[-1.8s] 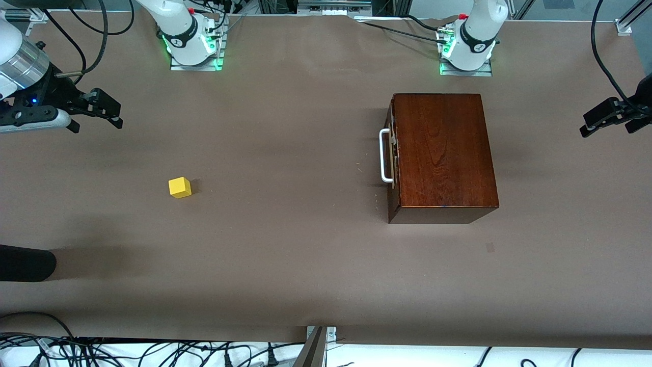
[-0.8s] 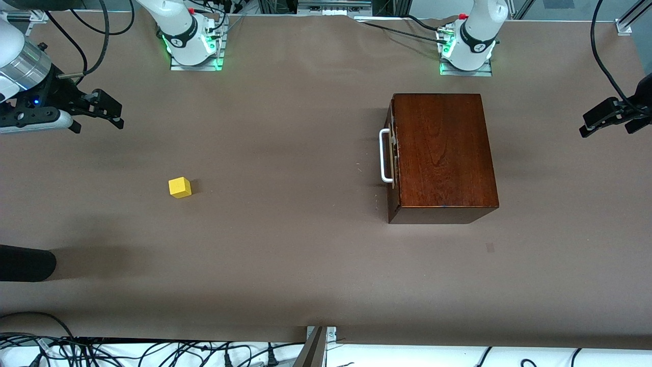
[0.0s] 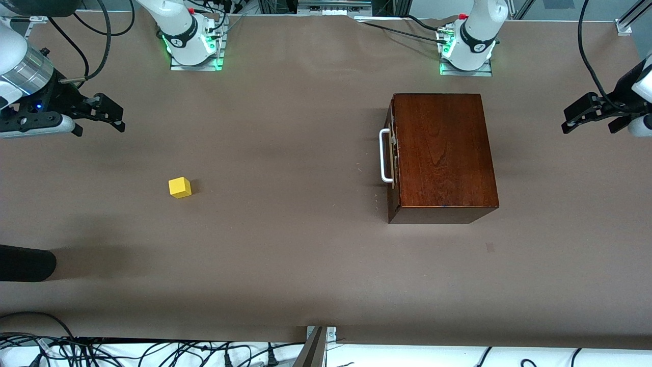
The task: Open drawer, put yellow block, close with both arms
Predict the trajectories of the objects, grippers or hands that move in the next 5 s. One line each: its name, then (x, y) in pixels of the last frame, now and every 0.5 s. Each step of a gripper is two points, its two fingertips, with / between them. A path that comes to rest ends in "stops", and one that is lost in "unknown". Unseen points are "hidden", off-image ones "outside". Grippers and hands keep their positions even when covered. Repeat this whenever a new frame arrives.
robot's left gripper: (565, 129)/(609, 128) (559, 128)/(603, 128) (534, 125)/(578, 128) (481, 130)/(523, 133) (386, 139)/(423, 140) (347, 144)/(378, 143) (350, 147)/(380, 147) (355, 152)/(385, 153) (353, 155)/(382, 156) stops

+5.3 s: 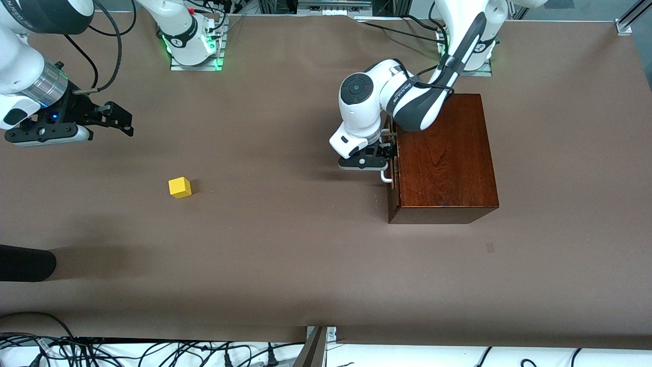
wooden drawer with white handle: (430, 156) (425, 156) (414, 156) (397, 156) (385, 156) stops
robot's left gripper: (353, 161)/(382, 161) (348, 161)/(376, 160) (337, 161)/(366, 160) (322, 161)/(350, 160) (307, 159)/(335, 159) (305, 158)/(333, 158) (303, 158)/(332, 158) (309, 148)/(338, 147) (337, 129)/(371, 125) (417, 133)/(455, 129) (500, 129)/(540, 127)
robot's right gripper: (93, 137)/(130, 133) (94, 137)/(131, 134) (96, 138)/(133, 134) (97, 138)/(134, 134) (101, 140)/(137, 137) (116, 152)/(150, 148) (139, 168)/(169, 165) (157, 182)/(184, 180) (167, 188)/(193, 185) (170, 189)/(193, 185) (175, 189)/(190, 187)

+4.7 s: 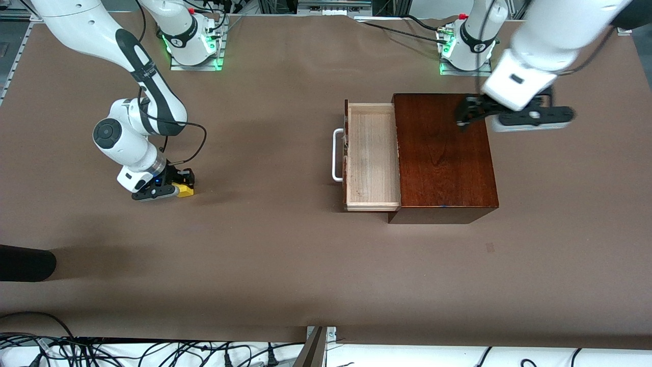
yellow block: (182, 188) (180, 188) (156, 180) (126, 154) (156, 137) (257, 134) (327, 134) (363, 139) (363, 145) (366, 147) (367, 150)
robot's left gripper: (458, 129)/(498, 126) (518, 128)/(558, 126) (533, 130)/(572, 126) (533, 129)/(574, 127) (535, 130)/(576, 129) (540, 131)/(581, 130) stops
robot's right gripper: (175, 189)/(190, 186) (174, 190)/(189, 187) (150, 185)/(167, 181) (120, 156)/(141, 152) (137, 139)/(160, 136) (254, 132)/(274, 135) (325, 129)/(340, 139) (362, 132)/(372, 146) (363, 137)/(371, 152) (369, 140)/(375, 155) (368, 142)/(374, 156)

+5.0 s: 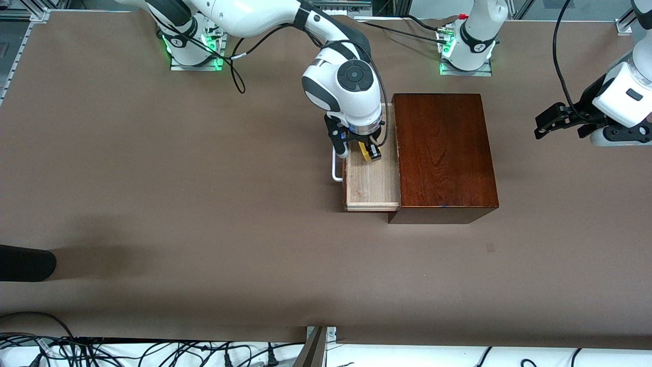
robot's left gripper: (538, 134)/(578, 133) (538, 135)/(578, 134) (538, 135)/(578, 134) (537, 135)/(577, 134) (528, 143)/(568, 143) (467, 133)/(507, 130) (378, 122)/(412, 110) (318, 132)/(344, 114) (309, 151)/(322, 139) (325, 156)/(325, 156) (333, 162)/(334, 162)
robot's right gripper: (368, 142)/(374, 157) (366, 147)/(371, 161) (364, 142)/(372, 166) (358, 143)/(368, 168) (301, 129)/(326, 152) (195, 143)/(232, 153) (102, 145)/(144, 144) (82, 141)/(124, 138) (83, 141)/(123, 135) (90, 137)/(130, 130) (99, 131)/(138, 122)

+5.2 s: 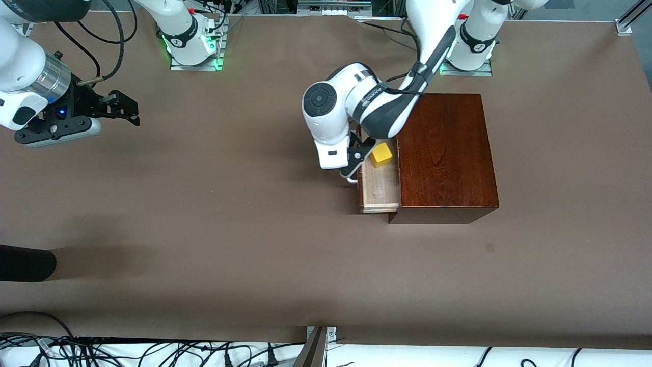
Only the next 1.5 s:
wooden drawer with white handle: (397, 156) (428, 156) stops
robot's left gripper: (342, 161)/(342, 161) (371, 162)/(372, 161) (377, 162)/(377, 161) (362, 145)/(380, 131)
robot's right gripper: (98, 131)/(136, 123) (82, 129)/(121, 123) stops

